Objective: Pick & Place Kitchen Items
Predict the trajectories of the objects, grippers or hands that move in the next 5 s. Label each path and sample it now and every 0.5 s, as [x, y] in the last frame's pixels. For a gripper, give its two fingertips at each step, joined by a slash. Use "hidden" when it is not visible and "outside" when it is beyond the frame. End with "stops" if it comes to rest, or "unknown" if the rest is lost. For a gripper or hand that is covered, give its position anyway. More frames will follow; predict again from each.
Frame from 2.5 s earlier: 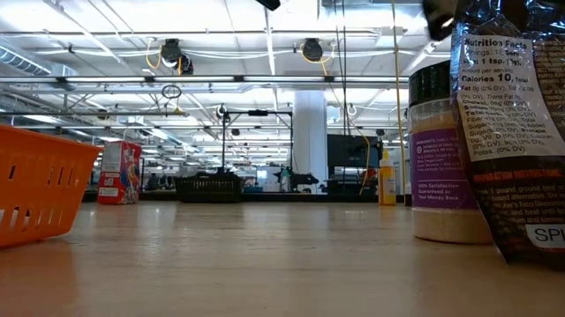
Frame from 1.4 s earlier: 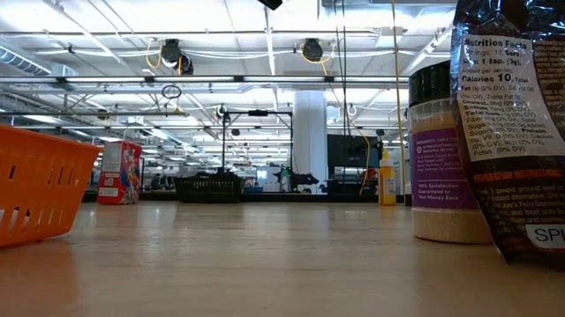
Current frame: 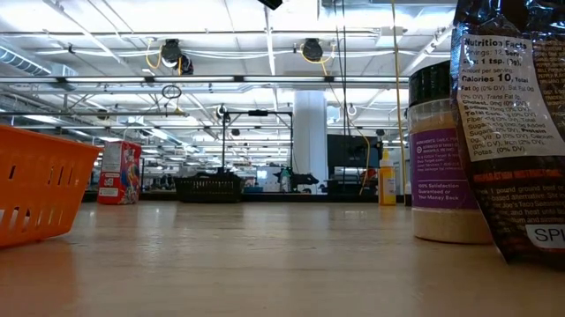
robot's right gripper: outside outside outside outside outside [432, 81]/[436, 84] [438, 143]/[445, 144] [432, 172]/[440, 173] [429, 188]/[440, 188] [419, 200]/[429, 200] [422, 202]/[426, 202]

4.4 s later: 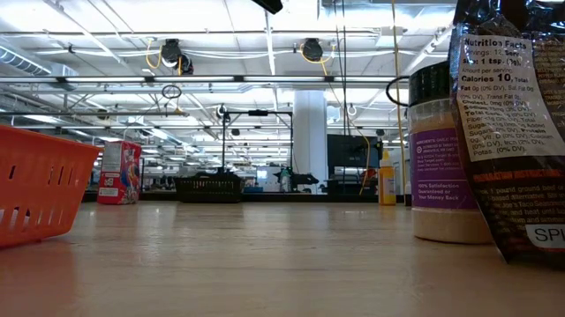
small white-capped bottle: hidden hidden hidden [402, 100] [386, 31] [353, 14] [340, 21] [340, 22] hidden hidden [196, 51]
robot's left gripper: [278, 12]/[281, 10] [278, 12]/[281, 10] [272, 17]/[275, 15] [274, 15]/[278, 12] [316, 24]/[321, 19] [324, 36]/[330, 31] [326, 36]/[332, 31] [325, 39]/[337, 29] [324, 46]/[327, 43] [308, 63]/[311, 62] [199, 82]/[199, 80]
robot's right gripper: [420, 199]/[432, 198] [422, 201]/[426, 201] [422, 187]/[425, 188] [392, 97]/[392, 102] [387, 30]/[384, 38] [345, 16]/[344, 23] [332, 29]/[332, 36] [332, 26]/[332, 32] [310, 26]/[311, 33] [312, 35]/[312, 45] [320, 36]/[320, 46]

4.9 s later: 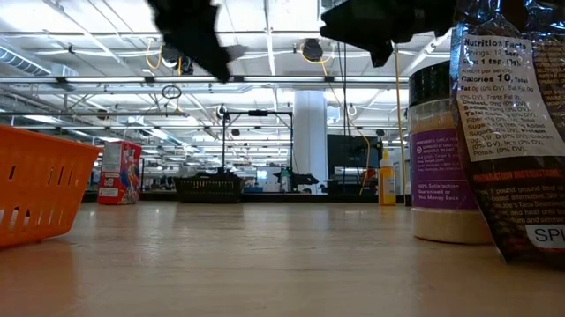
small white-capped bottle: [225, 55] [81, 34] [22, 19] [9, 23] hidden hidden hidden hidden hidden hidden hidden
robot's left gripper: [226, 80]/[227, 79] [71, 72]/[65, 67] outside outside [12, 89]/outside [156, 111]/[160, 112] [218, 105]/[225, 107] [235, 104]/[242, 106] [241, 102]/[247, 103] stops
robot's right gripper: [319, 32]/[319, 42] [320, 36]/[320, 45] [320, 37]/[320, 47] [320, 37]/[320, 47] [320, 39]/[320, 48] [320, 81]/[323, 86] [366, 130]/[372, 132] [380, 154]/[391, 154] [373, 171]/[387, 171] [374, 173]/[388, 173] [378, 173]/[392, 173]

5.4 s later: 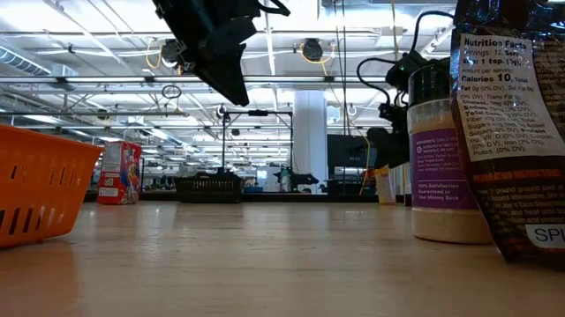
yellow squeeze bottle: [384, 179] [376, 176] [357, 133] [340, 78] [328, 47] [320, 46] [313, 45] [286, 52] [212, 47] [95, 31] [36, 19]
robot's left gripper: [241, 102]/[247, 103] [241, 102]/[247, 103] [253, 96]/[259, 96] [283, 76]/[290, 73] [293, 68]/[300, 63] [305, 60]/[320, 47] [322, 60]/[330, 52] [311, 65]/[317, 60] [225, 76]/[231, 71] [98, 60]/[99, 45] outside
robot's right gripper: [376, 172]/[389, 171] [374, 178]/[383, 177] [355, 137]/[362, 140] [342, 48]/[343, 60] [331, 37]/[331, 52] [327, 20]/[325, 36] [321, 26]/[320, 42] [322, 26]/[320, 43] [339, 8]/[333, 28] [345, 19]/[339, 38] [345, 21]/[339, 39]

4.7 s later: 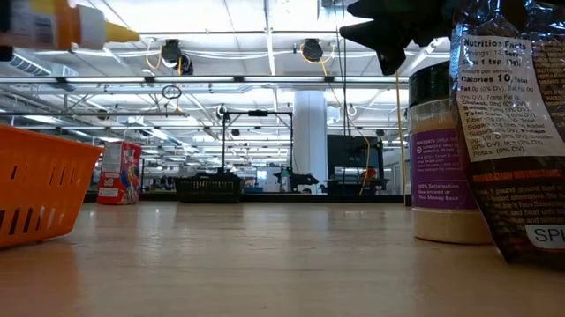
yellow squeeze bottle: [42, 23] [31, 16] [32, 29] [42, 54] [51, 79] [40, 79] [23, 79] [4, 106] hidden hidden hidden
robot's left gripper: [10, 52]/[6, 32] outside outside outside [13, 111]/[17, 99] [31, 114]/[35, 102] outside outside [7, 106]/outside [146, 127]/[153, 119] [184, 128]/[195, 127]
robot's right gripper: [345, 21]/[339, 40] [345, 21]/[339, 39] [345, 22]/[339, 39] [345, 22]/[338, 39] [345, 23]/[339, 39] [345, 24]/[339, 40] [345, 25]/[339, 41] [345, 25]/[339, 41] [344, 97]/[349, 100] [388, 165]/[397, 165] [404, 177]/[413, 178]

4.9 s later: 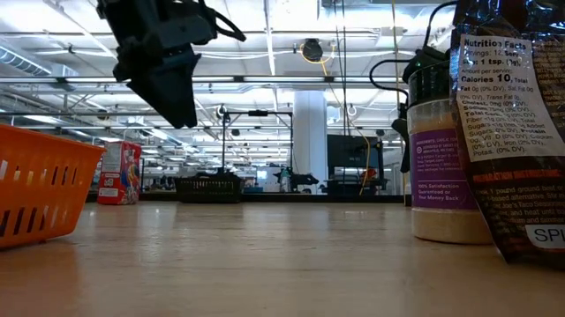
small dark bottle with white cap: hidden hidden hidden hidden hidden [350, 63] [311, 52] [289, 50] [288, 52] [246, 67] [135, 74]
small yellow-labelled dropper bottle: [409, 195] [406, 194] [388, 201] stops
robot's left gripper: [181, 127]/[192, 125] [190, 130]/[202, 130] [200, 127]/[212, 126] [206, 125]/[218, 123] [226, 117]/[237, 112] [268, 86]/[280, 76] [290, 63]/[302, 48] [291, 60]/[300, 45] [292, 57]/[294, 53] [254, 79]/[255, 75] [128, 92]/[126, 84]
robot's right gripper: [402, 176]/[411, 177] [412, 188]/[420, 187] [413, 197]/[418, 197] [413, 195]/[415, 195] [380, 141]/[381, 143] [348, 68]/[347, 72] [311, 55]/[310, 60] [287, 52]/[287, 57] [287, 51]/[287, 56] [289, 39]/[288, 52] [293, 48]/[292, 60]

